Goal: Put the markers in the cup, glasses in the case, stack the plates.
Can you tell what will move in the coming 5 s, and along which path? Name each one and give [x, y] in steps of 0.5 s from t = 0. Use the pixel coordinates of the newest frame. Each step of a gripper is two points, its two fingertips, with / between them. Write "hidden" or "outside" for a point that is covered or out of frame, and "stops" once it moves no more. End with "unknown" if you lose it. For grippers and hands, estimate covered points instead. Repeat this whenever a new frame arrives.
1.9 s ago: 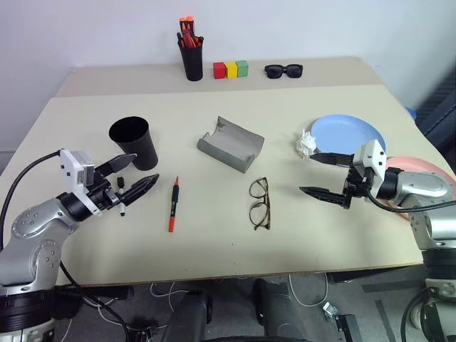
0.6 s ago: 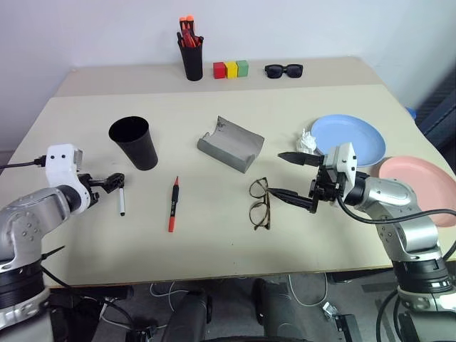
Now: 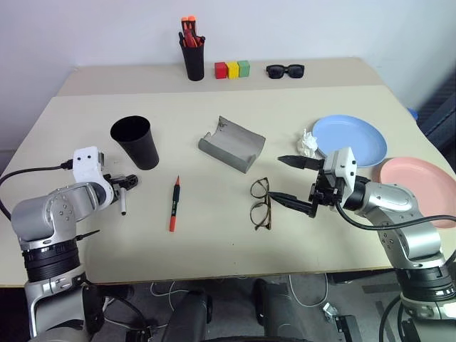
white marker with black cap: [121, 197] [120, 196] [91, 175] [71, 91] [93, 79] [117, 102] [139, 137] [144, 144] [144, 144] [144, 144] hidden
red and black marker: [174, 204] [174, 204] [174, 204] [174, 204] [174, 204] [174, 204] [174, 204] [174, 204] [174, 204] [176, 204] [181, 132]
left gripper: [109, 182]/[138, 179] [118, 182]/[125, 180] [91, 154]/[97, 154] [64, 66]/[72, 66] [86, 55]/[94, 55] [111, 79]/[118, 79] [106, 81]/[136, 90] [139, 133]/[171, 141] [164, 179]/[196, 181] [176, 188]/[189, 188] [180, 115]/[186, 116]
right gripper: [278, 158]/[266, 192] [278, 158]/[267, 192] [283, 156]/[273, 191] [285, 149]/[273, 182] [286, 146]/[273, 179] [288, 145]/[273, 178] [288, 145]/[273, 178] [293, 149]/[279, 181] [292, 151]/[280, 183] [293, 154]/[280, 186] [294, 156]/[282, 188]

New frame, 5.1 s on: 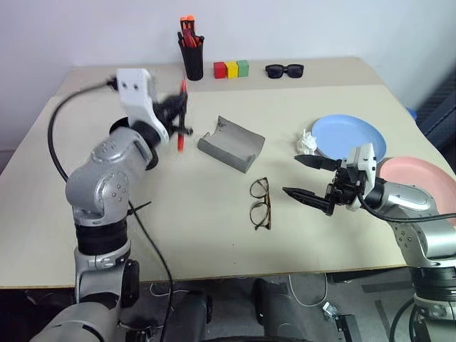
red and black marker: [182, 114] [146, 108] [110, 102] [119, 114] [131, 127] [143, 140] stops
grey glasses case: [232, 145] [232, 145] [232, 145] [232, 145] [232, 145] [232, 145] [229, 148] [227, 152] [213, 161] [211, 173] [211, 177]
left gripper: [180, 97]/[186, 98] [141, 91]/[147, 92] [102, 85]/[108, 85] [135, 99]/[146, 105] [179, 113]/[193, 128] [222, 128]/[239, 150] [230, 147]/[242, 163] [236, 158]/[243, 167] [226, 175]/[231, 180] [223, 189]/[227, 195] [227, 173]/[234, 197]
right gripper: [294, 157]/[282, 188] [293, 154]/[281, 186] [293, 152]/[280, 184] [295, 147]/[280, 178] [297, 142]/[280, 171] [300, 137]/[280, 164] [300, 138]/[280, 164] stops

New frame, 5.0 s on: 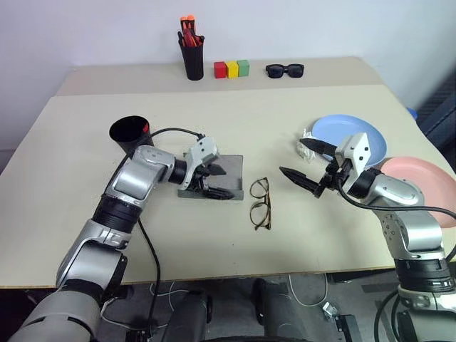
tortoiseshell eyeglasses: [261, 204] [261, 204] [261, 204] [261, 204] [261, 204] [263, 202] [291, 171] [228, 138] [207, 167] [208, 178] [209, 180]
left gripper: [227, 173]/[234, 197] [207, 163]/[214, 192] [198, 162]/[204, 195] [197, 162]/[204, 195] [197, 161]/[203, 194] [195, 160]/[200, 194] [190, 162]/[195, 194] [150, 175]/[160, 202] [144, 175]/[155, 204] [146, 173]/[158, 202] [150, 163]/[164, 191]
right gripper: [299, 140]/[279, 167] [291, 153]/[266, 172] [287, 162]/[259, 182] [284, 174]/[257, 190] [281, 186]/[255, 198] [271, 196]/[263, 199] [296, 163]/[290, 167] [235, 132]/[229, 135] [213, 163]/[207, 166] [212, 174]/[206, 177] [214, 165]/[201, 183]

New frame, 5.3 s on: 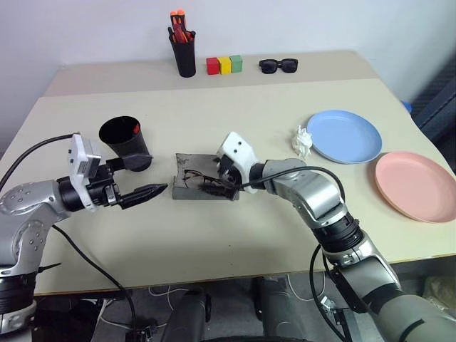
grey glasses case: [207, 177] [208, 177] [209, 177] [210, 177] [211, 182] [211, 188] [210, 192] stops
pink plate: [418, 187] [419, 188] [421, 190] [422, 191] [422, 191] [422, 191] [422, 191] [422, 191] [422, 191] [414, 155] [375, 124]
left gripper: [152, 157]/[168, 185] [174, 145]/[186, 165] [194, 144]/[201, 154] [211, 143]/[214, 145] [213, 155]/[216, 157] [214, 165]/[218, 167] [213, 156]/[220, 161] [208, 131]/[220, 152] [210, 137]/[219, 164] [211, 135]/[221, 163] [204, 134]/[217, 162]
right gripper: [216, 160]/[199, 187] [228, 144]/[208, 170] [246, 142]/[225, 168] [259, 140]/[237, 165] [258, 138]/[236, 164] [258, 137]/[235, 163] [264, 133]/[240, 157] [341, 145]/[316, 161] [388, 179]/[372, 188] [386, 159]/[378, 165] [351, 132]/[345, 136]

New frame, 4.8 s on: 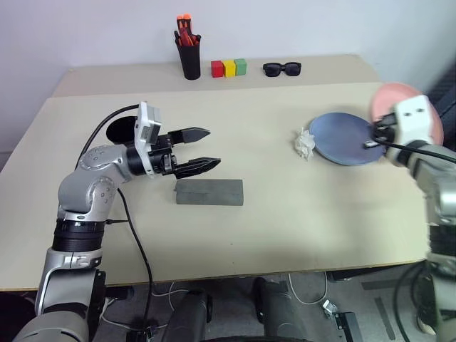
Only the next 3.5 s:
pink plate: [407, 120] [356, 130] [351, 135] stops
crumpled white tissue: [306, 144] [305, 144] [302, 143] [303, 144] [313, 138] [337, 123] [347, 144] [351, 146]
left gripper: [210, 132]/[221, 160] [200, 135]/[213, 162] [200, 133]/[214, 161] [201, 132]/[215, 160] [201, 132]/[214, 160] [203, 125]/[218, 152] [182, 147]/[199, 174] [154, 176]/[169, 204]
right gripper: [381, 125]/[375, 129] [333, 133]/[323, 141] [324, 128]/[305, 139] [312, 131]/[295, 140] [315, 133]/[307, 138] [341, 114]/[333, 118] [313, 130]/[295, 152] [296, 164]/[288, 203]

